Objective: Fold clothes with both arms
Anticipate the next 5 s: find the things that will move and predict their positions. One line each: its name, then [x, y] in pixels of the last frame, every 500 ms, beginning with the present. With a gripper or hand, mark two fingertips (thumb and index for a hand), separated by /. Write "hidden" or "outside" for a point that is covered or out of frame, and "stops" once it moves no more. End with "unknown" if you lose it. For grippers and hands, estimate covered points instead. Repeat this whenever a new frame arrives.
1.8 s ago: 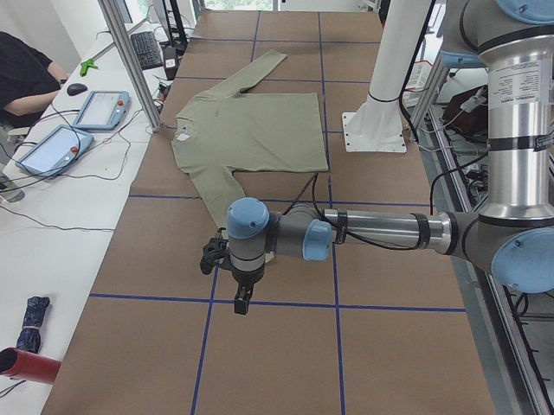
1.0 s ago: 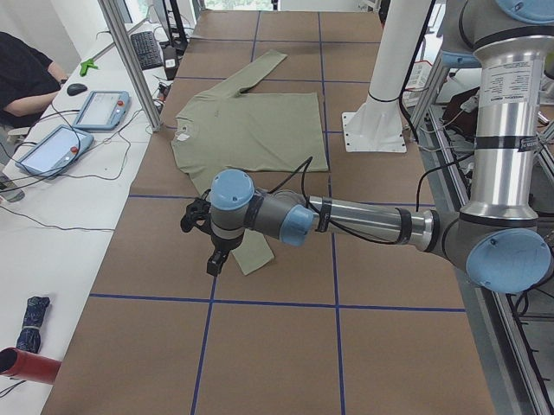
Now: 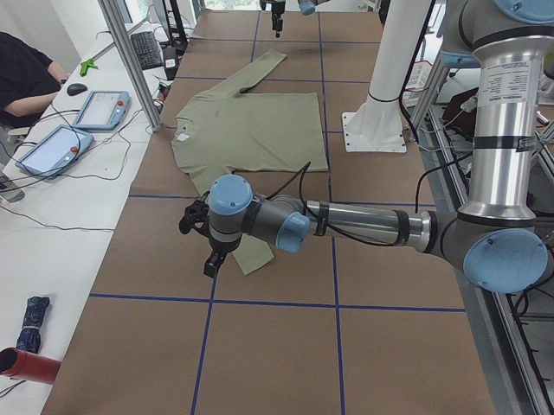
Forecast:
hand on the left: outside outside outside outside outside [62, 76]/[68, 77] [58, 75]/[64, 77] [52, 74]/[58, 76] [47, 73]/[53, 76] stops
hand on the right: outside outside outside outside outside [28, 71]/[34, 79] [22, 59]/[24, 63] [14, 45]/[13, 42] [7, 31]/[2, 23] [11, 30]/[6, 21] [13, 28]/[9, 20]
robot's right gripper: [278, 38]/[274, 31] [276, 48]/[273, 42] [276, 52]/[273, 46] [278, 55]/[275, 49] [279, 57]/[276, 51] [279, 57]/[277, 52] [277, 55]/[277, 55] [273, 49]/[273, 49] [253, 48]/[253, 48] [237, 56]/[237, 56] [222, 75]/[222, 74]

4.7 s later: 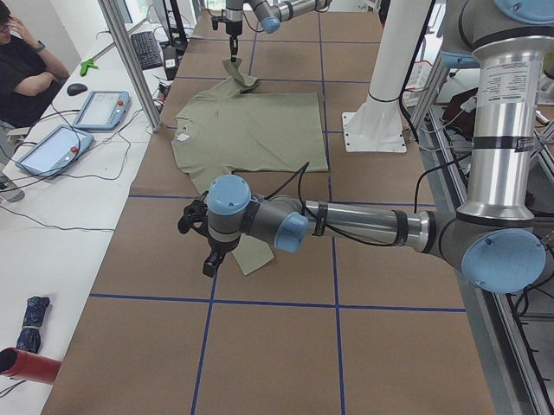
robot's left gripper: [213, 271]/[229, 244] [214, 274]/[230, 247] [215, 278]/[230, 251] [215, 278]/[230, 251] [215, 279]/[229, 252] [213, 278]/[228, 251] [212, 278]/[227, 251] [210, 282]/[223, 254] [222, 267]/[227, 241] [246, 257]/[245, 232] [260, 266]/[257, 243]
robot's right gripper: [233, 63]/[233, 62] [216, 81]/[216, 81] [224, 109]/[224, 108] [237, 125]/[237, 125] [235, 134]/[235, 133] [231, 141]/[230, 138] [234, 145]/[230, 133] [235, 143]/[232, 131] [241, 103]/[242, 91] [248, 66]/[249, 55] [254, 47]/[253, 36]

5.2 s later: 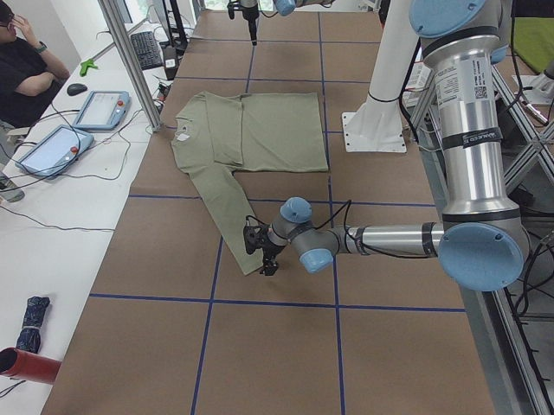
olive green long-sleeve shirt: [244, 146] [244, 146] [244, 146] [244, 146] [244, 145] [244, 143] [245, 140] [247, 135] stops
robot's left gripper: [261, 272]/[257, 249] [260, 277]/[256, 255] [260, 275]/[257, 258] [259, 270]/[257, 259] [258, 252]/[258, 252] [254, 227]/[254, 227] [231, 176]/[231, 176] [220, 113]/[220, 112] [243, 72]/[243, 72] [248, 74]/[248, 74] [252, 69]/[248, 60]
robot's right gripper: [255, 46]/[254, 34] [256, 45]/[255, 34] [257, 44]/[255, 32] [257, 43]/[256, 32] [257, 43]/[256, 32] [261, 42]/[259, 31] [267, 33]/[264, 22] stops

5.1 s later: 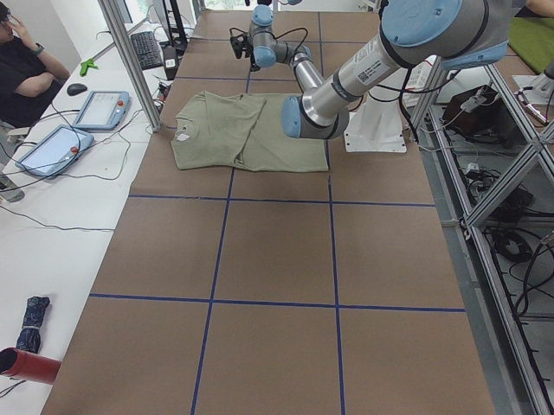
robot's left gripper: [252, 71]/[248, 59] [253, 90]/[249, 72] [256, 118]/[256, 100] [263, 132]/[264, 114] [265, 134]/[266, 115] [265, 134]/[266, 115] [265, 134]/[266, 115] [265, 134]/[266, 115] [265, 134]/[266, 115] [266, 137]/[267, 118] [283, 156]/[283, 139]
robot's right gripper: [269, 31]/[266, 21] [268, 35]/[265, 26] [271, 56]/[270, 47] [292, 76]/[292, 68] [310, 91]/[310, 82] [313, 99]/[313, 90] [314, 100]/[314, 91] [314, 100]/[313, 93] [314, 98]/[314, 95] [314, 96]/[314, 96] [312, 94]/[312, 93]

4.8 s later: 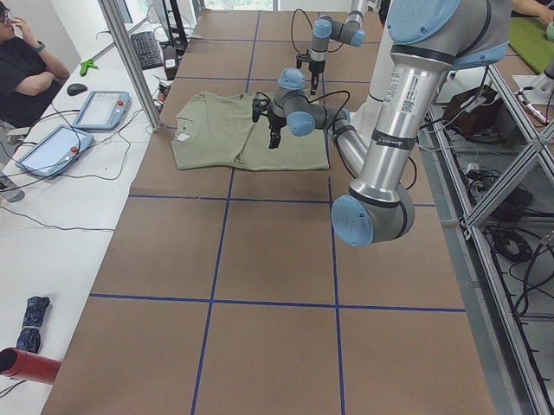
olive green long-sleeve shirt: [248, 132] [249, 132] [249, 132] [249, 131] [249, 131] [250, 131] [258, 128] [266, 126] [272, 125] [268, 128] [257, 130]
hand on the left: [48, 73]/[54, 76] [48, 73]/[54, 76] [48, 73]/[54, 75] [48, 73]/[54, 74] [48, 73]/[54, 74] [48, 73]/[54, 74] [48, 72]/[54, 74] [48, 72]/[54, 74] [51, 68]/[58, 72] [54, 65]/[60, 70] [54, 64]/[59, 67]
hand on the right: [16, 29]/[10, 20] [22, 26]/[18, 16] [29, 23]/[25, 13] [36, 21]/[33, 10] [35, 21]/[32, 11] [34, 21]/[32, 12] [30, 20]/[29, 12] [26, 20]/[26, 11] [23, 20]/[23, 13] [26, 24]/[25, 17] [34, 30]/[34, 24]
robot's left gripper: [271, 148]/[272, 130] [302, 162]/[300, 145] [320, 169]/[315, 154] [324, 171]/[319, 157] [325, 172]/[321, 160] [324, 168]/[322, 164] [324, 159]/[323, 158] [334, 145]/[334, 145] [353, 133]/[352, 132] [326, 133]/[325, 133] [285, 136]/[285, 135]
robot's right gripper: [313, 95]/[313, 95] [310, 93]/[310, 92] [309, 92]/[309, 92] [309, 92]/[309, 92] [308, 92]/[308, 91] [307, 91]/[307, 91] [307, 90]/[307, 89] [319, 78]/[319, 77] [332, 68]/[332, 68] [310, 70]/[310, 70] [271, 72]/[271, 72]

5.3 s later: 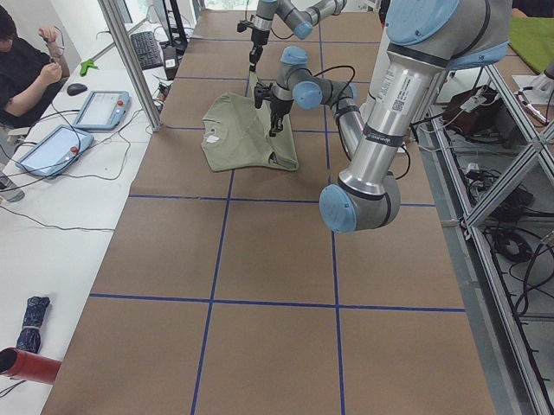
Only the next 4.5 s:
hand on the left: [54, 63]/[59, 66] [63, 68]/[68, 72] stops
hand on the right: [40, 35]/[41, 29] [25, 40]/[19, 34] [20, 39]/[12, 33] [22, 35]/[14, 28] [24, 31]/[16, 24] stops
robot's left gripper: [271, 137]/[271, 136] [250, 142]/[250, 142] [225, 155]/[225, 154] [217, 160]/[217, 159] [216, 158]/[216, 157] [216, 157]/[216, 156] [215, 156]/[215, 155] [214, 159]/[213, 143] [219, 159]/[218, 141] [222, 155]/[221, 137]
robot's right gripper: [251, 71]/[252, 71] [234, 75]/[234, 74] [227, 84]/[228, 83] [226, 86]/[226, 86] [223, 84]/[223, 84] [221, 85]/[222, 85] [222, 86]/[223, 84] [223, 87]/[230, 80] [251, 92]/[256, 83] [268, 97]/[272, 88]

